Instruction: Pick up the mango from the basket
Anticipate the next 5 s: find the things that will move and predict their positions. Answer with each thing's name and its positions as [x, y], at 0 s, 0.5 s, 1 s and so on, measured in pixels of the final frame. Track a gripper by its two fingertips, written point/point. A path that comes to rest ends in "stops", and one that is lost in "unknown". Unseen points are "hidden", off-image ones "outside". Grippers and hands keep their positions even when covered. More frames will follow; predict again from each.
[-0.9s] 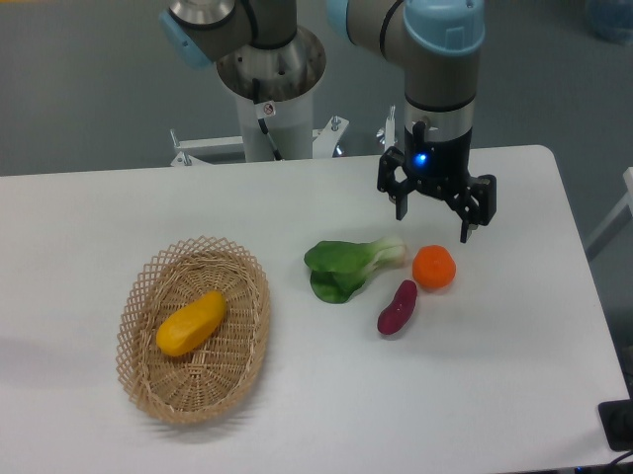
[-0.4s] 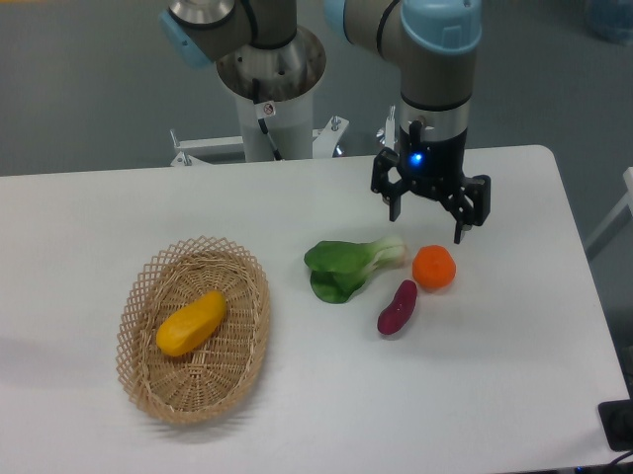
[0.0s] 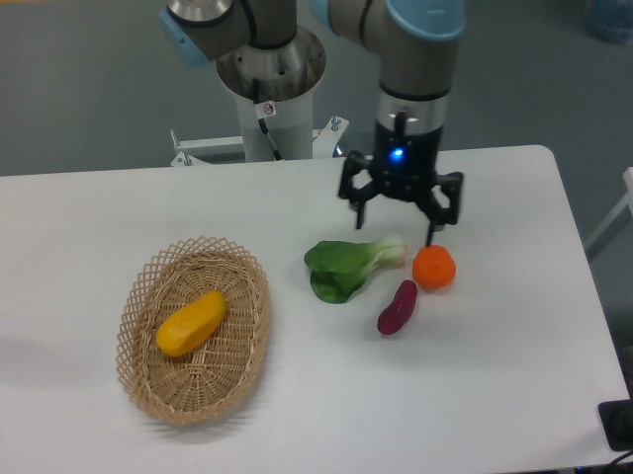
yellow mango: [191, 323] [191, 323] [191, 323] [191, 323] [191, 323] [191, 323] [194, 324] [213, 333] [286, 327] [372, 311] [416, 298]
gripper: [430, 240]/[366, 225] [329, 281]/[264, 269] [249, 315]/[195, 300] [220, 329]/[175, 304] [215, 330]/[173, 305] [211, 336]/[169, 311] [205, 329]/[187, 319] [224, 329]/[203, 319] [291, 336]/[266, 327] [393, 310]/[367, 300] [446, 301]/[419, 290]

